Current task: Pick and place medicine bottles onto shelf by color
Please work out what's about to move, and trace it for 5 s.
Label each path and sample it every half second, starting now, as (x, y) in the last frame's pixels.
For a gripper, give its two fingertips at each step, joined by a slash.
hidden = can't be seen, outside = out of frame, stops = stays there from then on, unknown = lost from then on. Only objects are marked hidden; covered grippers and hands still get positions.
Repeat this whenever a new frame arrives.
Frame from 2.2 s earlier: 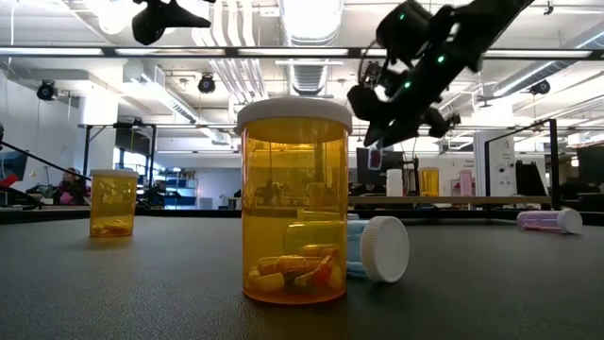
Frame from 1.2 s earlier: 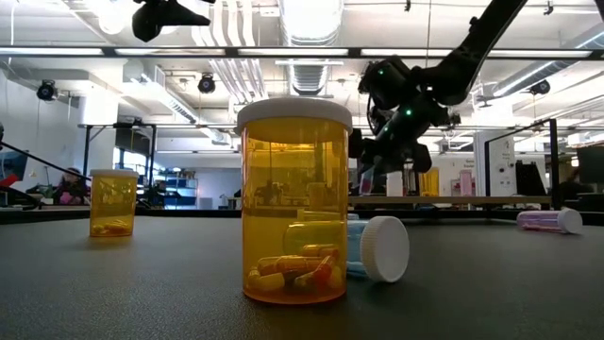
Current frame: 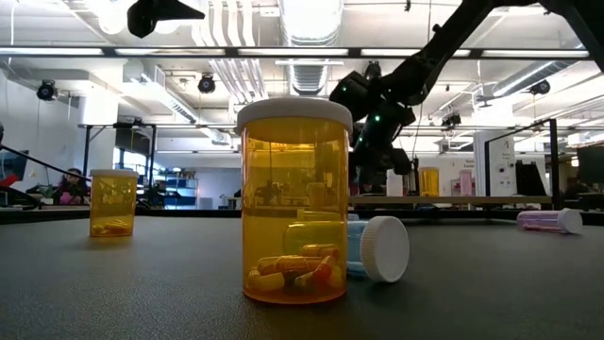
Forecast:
robot's left gripper: (205, 18)/outside (204, 17)/outside (204, 17)/outside (204, 17)/outside (204, 17)/outside (204, 22)/(209, 2) (210, 20)/outside (206, 11)/outside (206, 11)/outside (209, 14)/outside (210, 16)/outside
robot's right gripper: (348, 185)/(358, 185) (348, 183)/(358, 184) (348, 186)/(360, 186) (355, 169)/(367, 170) (362, 119)/(373, 123) (375, 68)/(386, 78) (358, 75)/(375, 95) (325, 136)/(339, 141) (309, 146)/(321, 151) (306, 165)/(318, 169) (305, 176)/(317, 179)

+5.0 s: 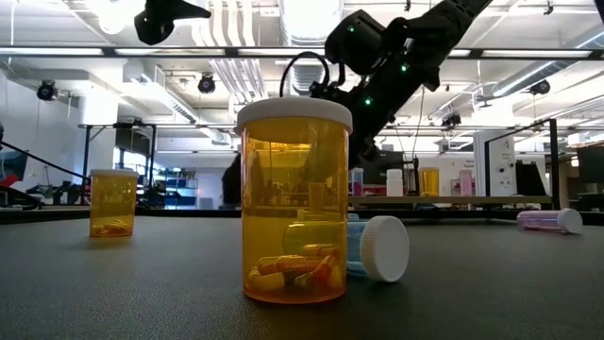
pink translucent pill bottle: (317, 198) (317, 198) (326, 195) (368, 182) (446, 171) (467, 178) (474, 181) (479, 181) stops
robot's right gripper: (305, 176)/(317, 179) (311, 187)/(323, 190) (314, 186)/(320, 189) (366, 162)/(372, 163) (442, 157)/(453, 158) (462, 168)/(474, 167) (474, 174)/(487, 172) stops

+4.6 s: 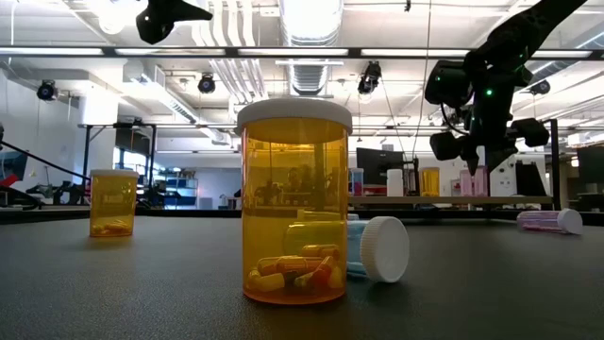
robot's left gripper: (211, 18)/outside (211, 19)/outside (211, 18)/outside (211, 18)/outside (210, 18)/outside (210, 18)/outside (210, 18)/outside (209, 22)/outside (196, 25)/outside (158, 81)/(163, 54) (168, 84)/(175, 59)
robot's right gripper: (474, 172)/(487, 171) (474, 173)/(486, 171) (467, 171)/(485, 169) (466, 171)/(485, 169) (460, 153)/(478, 150) (419, 128)/(435, 128) (421, 111)/(437, 117) (397, 72)/(408, 89) (369, 107)/(379, 120) (391, 114)/(399, 123) (396, 85)/(403, 90)

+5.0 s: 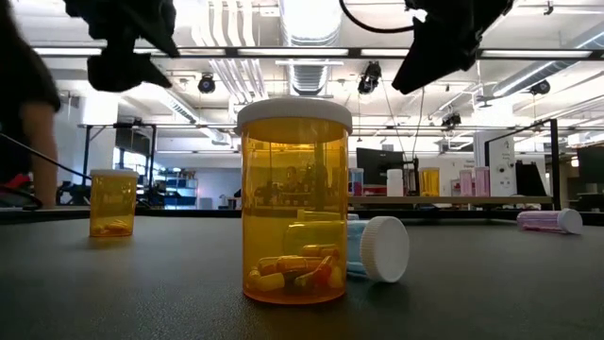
amber pill bottle: (113, 203) (113, 203) (113, 203) (113, 203) (113, 203) (113, 203) (113, 203) (118, 203) (166, 193) (241, 183) (305, 188)
robot's left gripper: (168, 84)/(175, 59) (114, 89)/(107, 64) (109, 113)/(101, 99) (153, 103)/(149, 94) (119, 134)/(118, 123) (117, 155)/(115, 154) (116, 181)/(115, 177) (117, 193)/(117, 194) (152, 188)/(153, 188) (239, 183)/(241, 182) (310, 181)/(315, 179)
robot's right gripper: (396, 85)/(403, 90) (411, 108)/(414, 109) stops

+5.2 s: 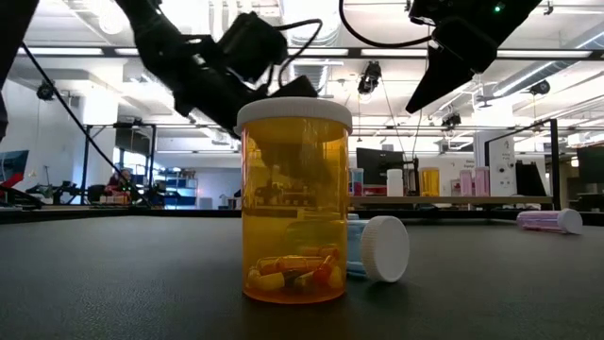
amber pill bottle: (326, 189) (346, 194) (344, 190) (343, 193) (343, 199) stops
robot's left gripper: (329, 184)/(335, 182) (337, 196)/(343, 195) (335, 194)/(345, 191) (332, 164)/(343, 157) (272, 121)/(280, 99) (97, 118)/(103, 57) outside outside outside outside outside

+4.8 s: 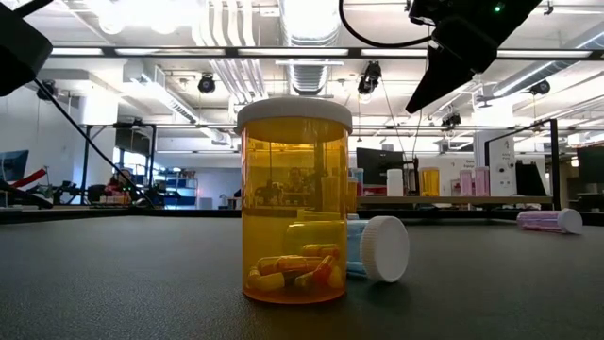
small white bottle: hidden hidden hidden (265, 187) (279, 189) (288, 197) (289, 200) stops
robot's left gripper: outside outside (126, 188)/(140, 178) (242, 178)/(246, 173) (281, 186)/(279, 184) (293, 185)/(292, 184) (299, 192)/(300, 190) (285, 195)/(286, 193) (283, 196)/(286, 194) (285, 197)/(288, 194) (290, 197)/(296, 193)

